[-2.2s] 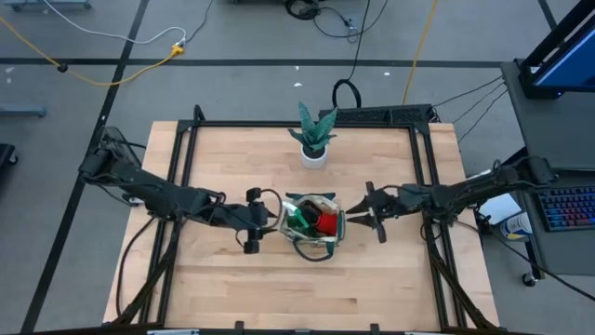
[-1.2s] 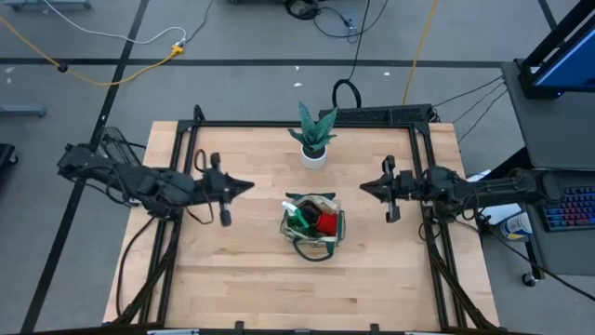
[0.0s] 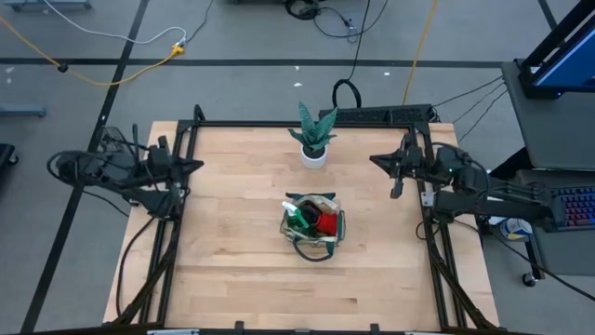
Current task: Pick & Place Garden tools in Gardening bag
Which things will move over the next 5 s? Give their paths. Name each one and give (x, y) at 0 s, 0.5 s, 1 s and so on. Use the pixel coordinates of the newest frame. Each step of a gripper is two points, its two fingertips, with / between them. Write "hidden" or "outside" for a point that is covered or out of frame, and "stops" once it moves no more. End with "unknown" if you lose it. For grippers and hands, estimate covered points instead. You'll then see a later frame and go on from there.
robot's left gripper: (206, 163)/(206, 163) (217, 176)/(217, 176) (230, 192)/(230, 192) (231, 194)/(231, 194) stops
robot's right gripper: (370, 157)/(370, 157) (377, 165)/(377, 165) (377, 168)/(377, 168) (372, 174)/(372, 174) (373, 178)/(373, 178) (376, 179)/(376, 179) (378, 180)/(378, 180) (376, 182)/(376, 182) stops

